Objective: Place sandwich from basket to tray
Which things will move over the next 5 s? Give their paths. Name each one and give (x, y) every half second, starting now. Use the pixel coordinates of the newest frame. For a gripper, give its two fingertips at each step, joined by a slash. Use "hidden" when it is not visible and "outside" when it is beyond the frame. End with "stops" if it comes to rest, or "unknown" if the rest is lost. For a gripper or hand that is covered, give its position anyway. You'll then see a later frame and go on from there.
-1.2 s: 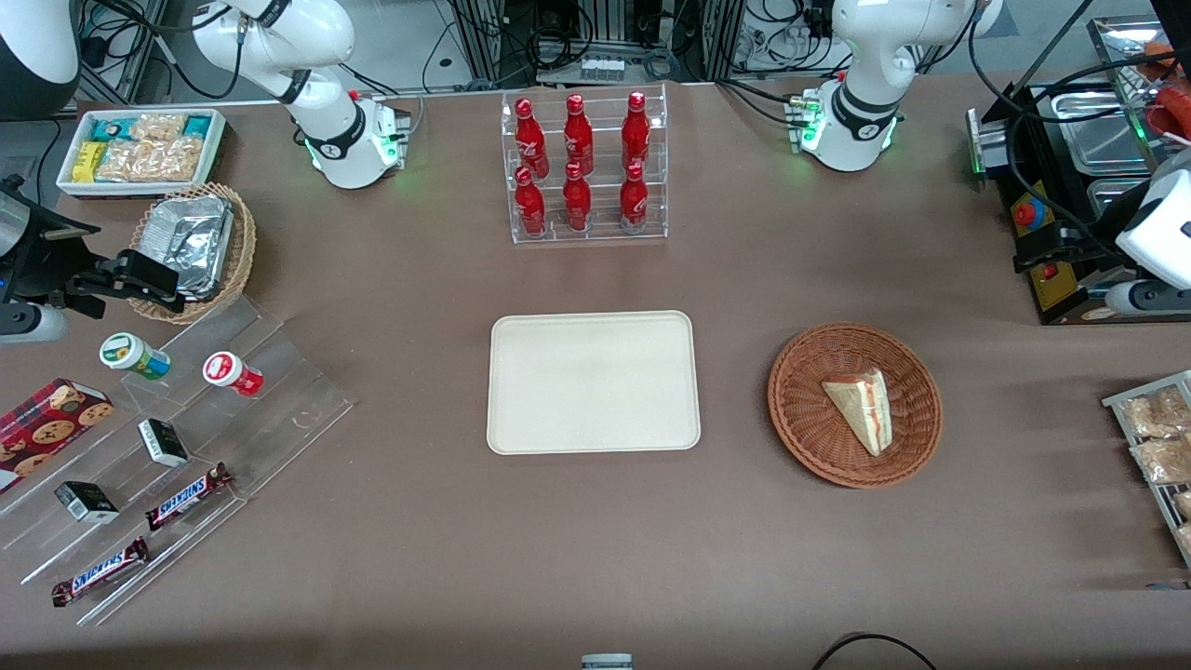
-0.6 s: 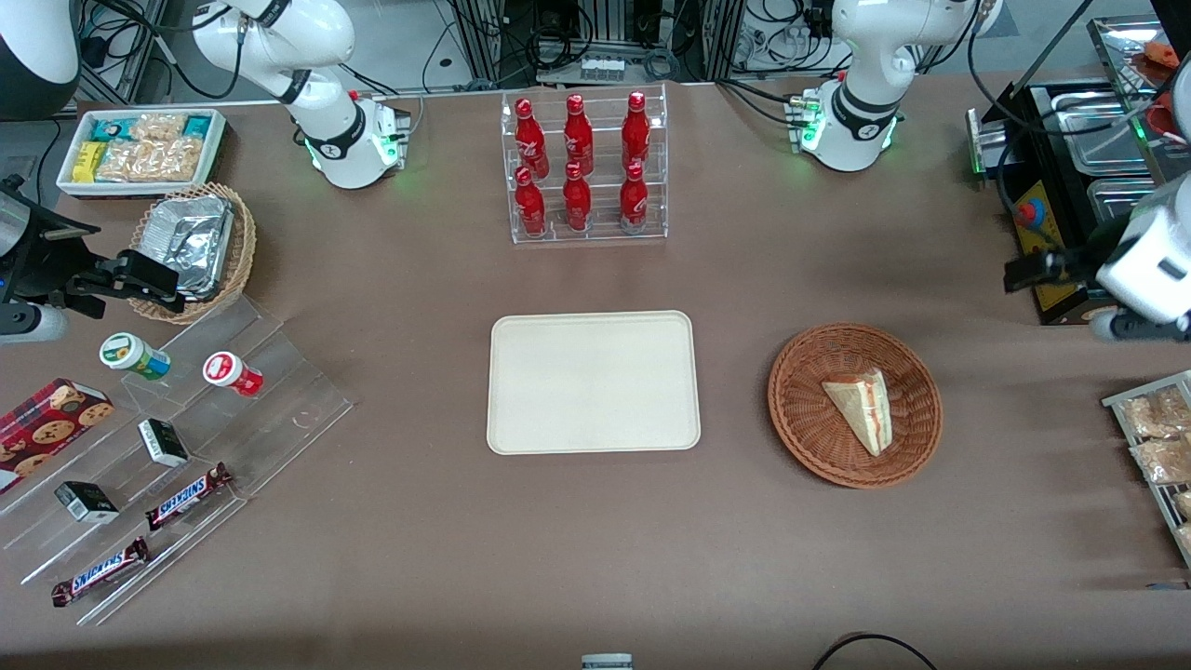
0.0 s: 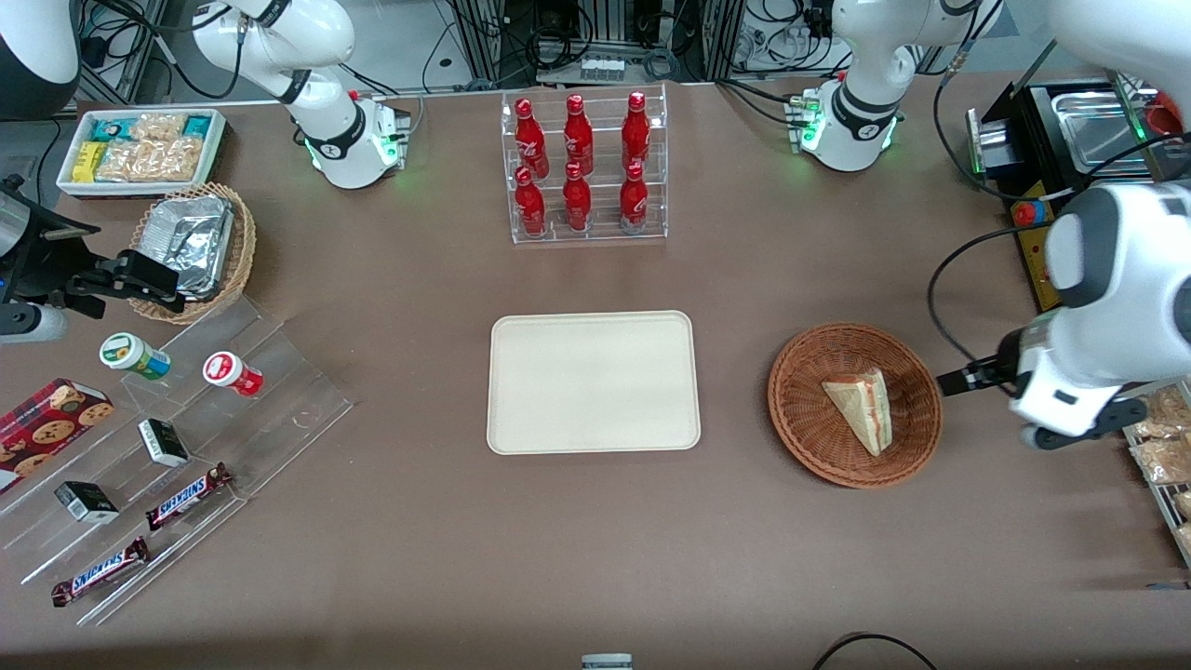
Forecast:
triangular sandwich: (862, 408) (862, 408) (862, 408) (862, 408) (862, 408) (862, 410) (886, 378) (795, 376) (674, 388) (634, 389) (620, 386)
gripper: (947, 384)/(1007, 363) (885, 403)/(937, 380) (864, 412)/(913, 391) (850, 412)/(897, 391) (845, 404)/(889, 384) (858, 401)/(874, 393) (892, 365)/(901, 361) (796, 351)/(806, 348) (661, 368)/(669, 367) (626, 372)/(634, 372) (617, 369)/(624, 368)

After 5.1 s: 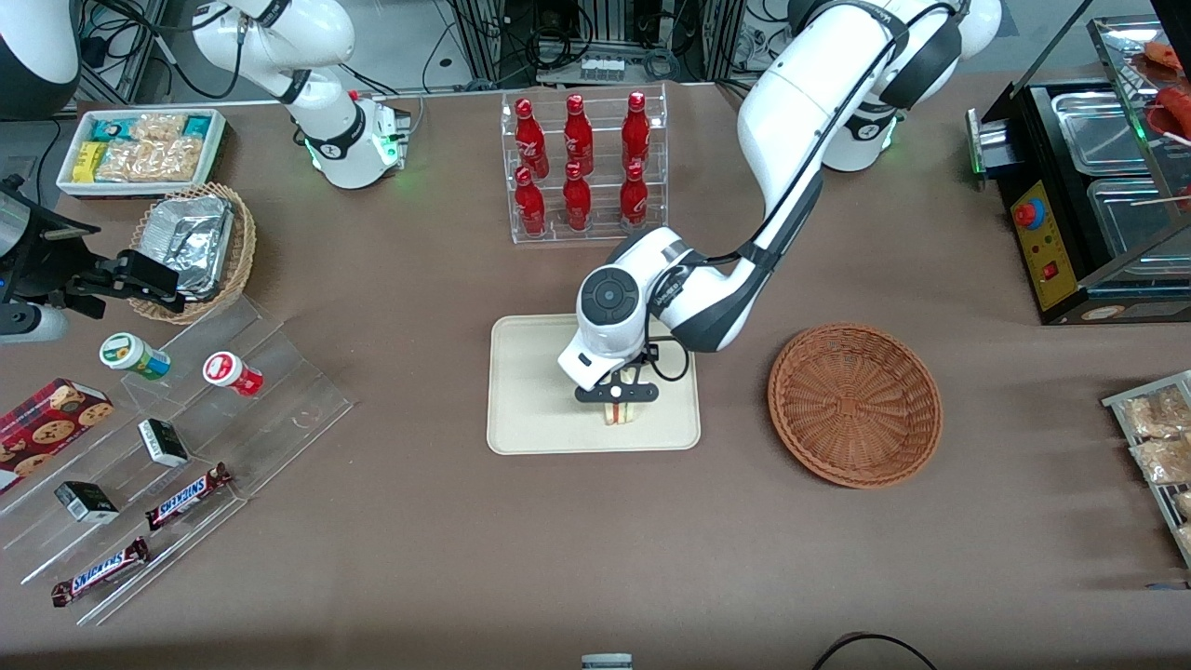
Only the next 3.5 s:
gripper: (615, 368)/(624, 368) (601, 368)/(635, 366) (640, 356)/(698, 339) (790, 316)/(857, 291) (924, 275)/(1001, 260) (1029, 222)/(1106, 221) (1028, 201)/(1105, 202) unknown

